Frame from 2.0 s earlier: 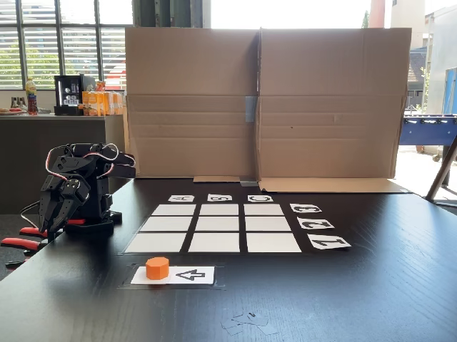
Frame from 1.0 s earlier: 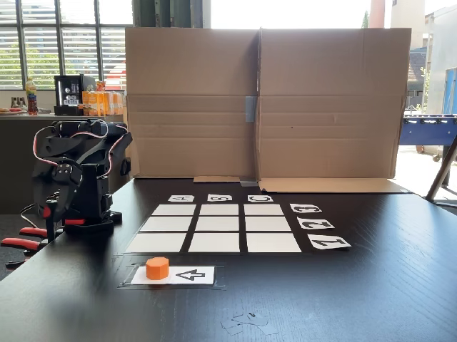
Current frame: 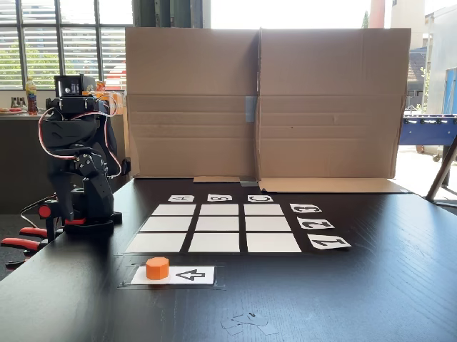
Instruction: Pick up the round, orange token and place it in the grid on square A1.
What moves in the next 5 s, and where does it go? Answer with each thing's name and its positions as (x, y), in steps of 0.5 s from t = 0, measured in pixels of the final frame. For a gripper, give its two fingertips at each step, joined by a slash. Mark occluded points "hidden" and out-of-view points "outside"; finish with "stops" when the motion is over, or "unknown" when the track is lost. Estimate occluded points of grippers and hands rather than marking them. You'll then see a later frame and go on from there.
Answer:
orange token: (157, 268) (157, 268) (157, 268) (157, 268) (157, 268) (157, 268) (157, 268) (155, 268) (151, 261) (139, 223) (128, 183)
black robot gripper: (70, 221)/(111, 215) (92, 234)/(133, 228) (114, 248)/(155, 242) (132, 260)/(173, 253) (136, 267)/(176, 258) (139, 273)/(179, 264) (140, 275)/(177, 269) (140, 274)/(170, 271) (138, 267)/(165, 264) (125, 229)/(153, 225) (115, 188)/(143, 182)

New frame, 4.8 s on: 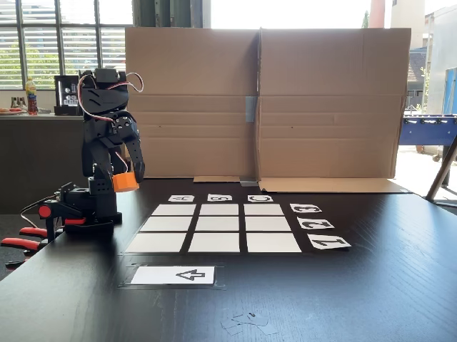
orange token: (125, 182) (133, 183) (139, 198) (143, 217) (146, 229) (149, 236) (152, 237) (153, 238) stops
black robot gripper: (111, 187)/(140, 182) (120, 188)/(147, 182) (128, 203)/(151, 197) (132, 222)/(154, 217) (136, 235)/(157, 230) (139, 242)/(161, 237) (142, 243)/(163, 238) (143, 244)/(164, 239) (144, 244)/(170, 237) (138, 234)/(171, 223) (122, 205)/(159, 192)

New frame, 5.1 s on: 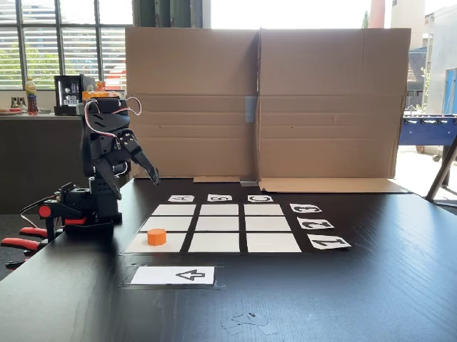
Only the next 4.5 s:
black robot gripper: (119, 199)/(157, 185) (56, 158)/(92, 142) (31, 174)/(53, 170) (36, 203)/(45, 203) (42, 225)/(44, 225) (41, 230)/(44, 231) stops

